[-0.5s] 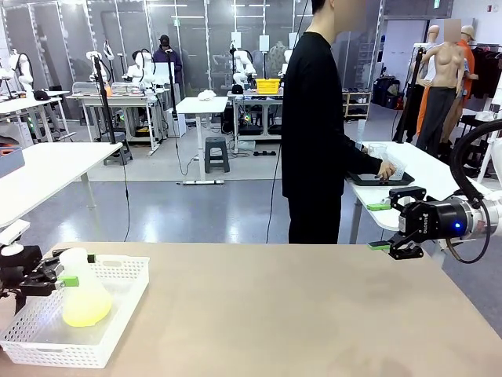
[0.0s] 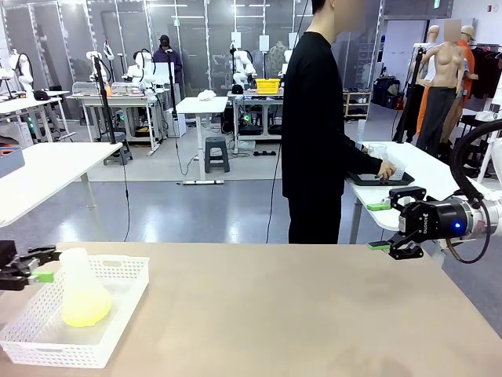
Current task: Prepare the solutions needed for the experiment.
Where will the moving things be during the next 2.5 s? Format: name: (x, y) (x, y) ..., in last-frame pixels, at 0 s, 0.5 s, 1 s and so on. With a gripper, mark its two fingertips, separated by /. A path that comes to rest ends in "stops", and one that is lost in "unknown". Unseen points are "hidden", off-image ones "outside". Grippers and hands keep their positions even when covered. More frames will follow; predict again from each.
robot's left gripper: (56, 278)/(73, 257) (21, 258)/(47, 252) (17, 254)/(44, 251) (10, 219)/(39, 238) (13, 222)/(32, 260) (18, 222)/(36, 261)

